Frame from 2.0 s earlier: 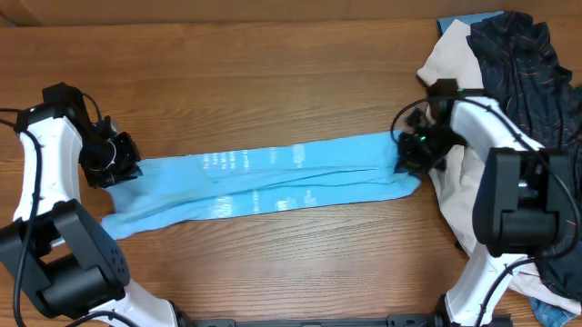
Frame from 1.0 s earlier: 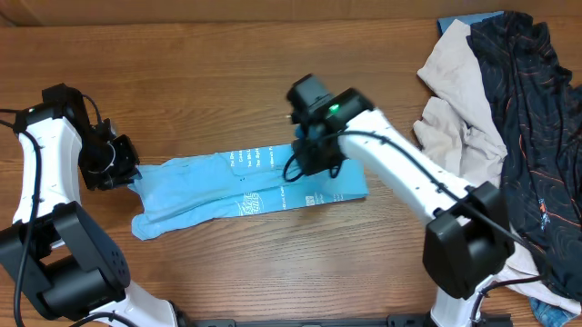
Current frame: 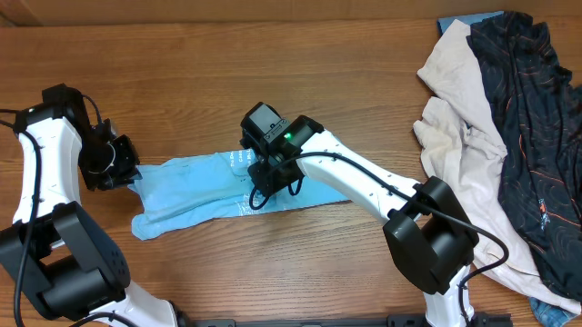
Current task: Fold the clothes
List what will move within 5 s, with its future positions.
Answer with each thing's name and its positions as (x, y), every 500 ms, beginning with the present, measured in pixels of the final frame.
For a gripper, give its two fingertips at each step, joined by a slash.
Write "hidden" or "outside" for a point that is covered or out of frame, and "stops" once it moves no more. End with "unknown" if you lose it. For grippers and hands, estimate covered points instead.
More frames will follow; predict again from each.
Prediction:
light blue T-shirt: (242, 184) (242, 184) (244, 184) (244, 184) (210, 184) (188, 181) (191, 179) (202, 183) (202, 186) stops
robot's left gripper: (134, 181)/(140, 177) (126, 196)/(147, 182) (140, 215)/(162, 200) (156, 201)/(166, 194) (139, 194)/(140, 194) (75, 165)/(76, 164) (170, 142)/(171, 142) (190, 147)/(191, 147) (205, 160)/(220, 156) (206, 163)/(219, 160) (202, 168)/(217, 166)
robot's right gripper: (260, 189)/(271, 182) (287, 156)/(303, 149) (309, 149)/(326, 143) (309, 150)/(326, 144) (322, 143)/(340, 138) (358, 133)/(376, 132) (359, 136)/(377, 134) (360, 138)/(378, 137) (360, 138)/(379, 137) (357, 141)/(376, 139) (350, 144)/(370, 141)

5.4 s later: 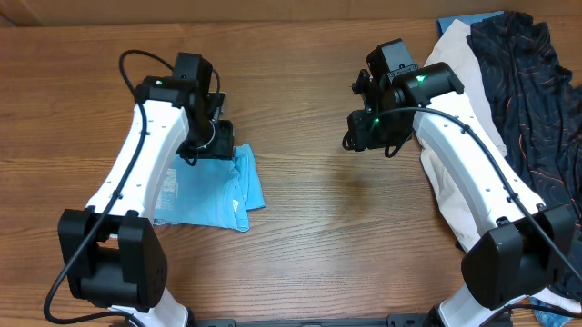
light blue T-shirt: (206, 188) (207, 188) (207, 183) (207, 178) (207, 178) (207, 178) (207, 178) (207, 178) (207, 178) (213, 179) (219, 180)
robot's left gripper: (207, 154)/(231, 154) (216, 153)/(239, 155) (227, 143)/(228, 143) (217, 137)/(238, 135) (219, 180)/(238, 177) (238, 169)/(254, 165) (163, 154)/(182, 143) (121, 165)/(141, 151) stops
robot's right gripper: (350, 144)/(370, 141) (350, 145)/(370, 142) (350, 145)/(370, 142) (350, 145)/(370, 142) (350, 145)/(370, 142) (343, 154)/(362, 150) (262, 191)/(283, 176) (230, 215)/(248, 200) (233, 218)/(247, 206) (264, 218)/(264, 218) (266, 166)/(266, 165)

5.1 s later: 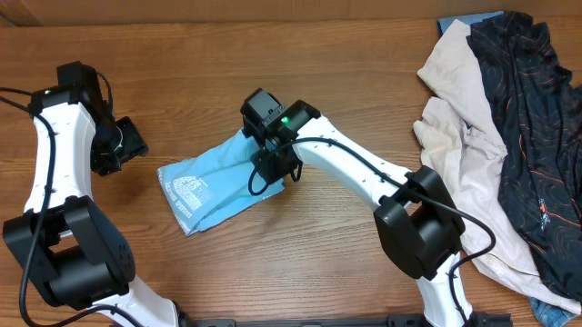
robot's left gripper: (121, 168)/(143, 155) (121, 168)/(143, 155) (144, 154)/(165, 143) (191, 129)/(213, 128) (220, 141)/(242, 143) (233, 145)/(236, 145) (233, 143)/(236, 144) (232, 144)/(236, 144) (232, 144)/(236, 144) (225, 141)/(226, 141) (224, 133)/(226, 133)
robot's right gripper: (274, 174)/(274, 174) (273, 189)/(283, 183) (281, 198)/(296, 191) (260, 200)/(276, 196) (265, 187)/(283, 184) (279, 187)/(279, 187) (277, 200)/(292, 196) (264, 192)/(279, 186) (272, 197)/(272, 196) (280, 198)/(280, 198) (285, 181)/(286, 181)

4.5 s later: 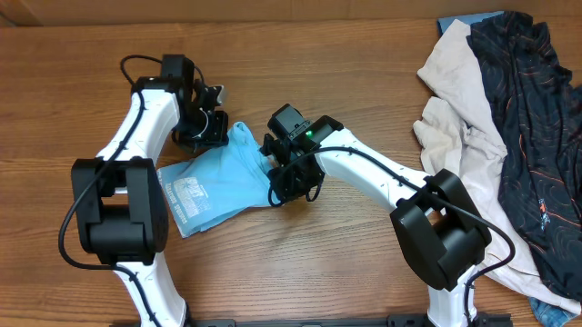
light blue T-shirt: (219, 180) (222, 179) (222, 179) (223, 179) (223, 179) (224, 183) (230, 199) (236, 213) (236, 214) (236, 216) (214, 204)
robot's left gripper: (225, 141)/(226, 141) (224, 133)/(226, 133) (221, 127)/(226, 127) (218, 128)/(223, 128) (186, 141)/(209, 138) (183, 164)/(204, 161) (189, 214)/(204, 210) (193, 200)/(208, 196) (186, 171)/(217, 162) (212, 176)/(236, 168) (214, 173)/(215, 173)
robot's right gripper: (280, 198)/(280, 198) (285, 181)/(286, 181) (287, 181)/(287, 181) (289, 186)/(293, 183) (291, 158)/(301, 154) (273, 186)/(282, 183) (272, 183)/(281, 180) (291, 172)/(300, 169) (292, 174)/(302, 172) (294, 177)/(303, 174) (320, 155)/(329, 153)

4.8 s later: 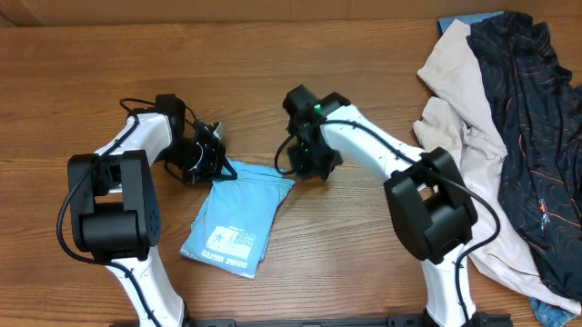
light blue T-shirt: (236, 217) (175, 188) (89, 173) (31, 115) (52, 109) (61, 124) (77, 133) (72, 133) (66, 132) stops
robot's left gripper: (231, 177)/(232, 177) (127, 153)/(128, 153) (36, 151)/(38, 150) outside (23, 79)/(25, 78) (30, 92)/(33, 90) (54, 108)/(57, 107) (18, 107)/(54, 87) (5, 107)/(46, 83) (47, 137)/(55, 132) (34, 154)/(56, 137)
robot's right gripper: (304, 175)/(313, 173) (352, 123)/(362, 122) (358, 126)/(369, 124) (358, 127)/(369, 126) (359, 128)/(370, 127) (361, 131)/(372, 129) stops

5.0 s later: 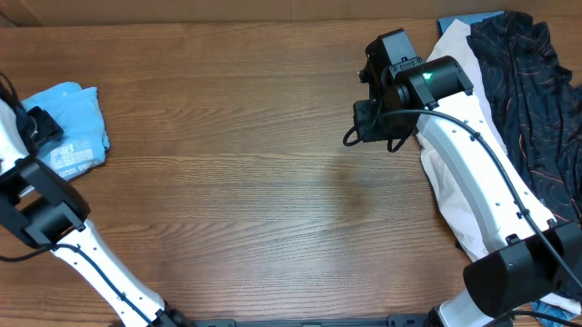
robot's left gripper: (34, 154)/(56, 137) (9, 70)/(57, 45) (138, 99)/(190, 90) (148, 146)/(202, 142) (134, 161)/(194, 162) (140, 184)/(198, 184) (141, 185)/(198, 185) (141, 185)/(198, 185) (141, 185)/(198, 185) (141, 185)/(198, 185) (145, 195)/(202, 197)
robot's right gripper: (362, 132)/(373, 131) (344, 102)/(382, 101) (370, 103)/(413, 105) (405, 137)/(455, 141) (410, 179)/(458, 182) (413, 175)/(462, 180) (419, 189)/(468, 189) (412, 184)/(458, 180) stops

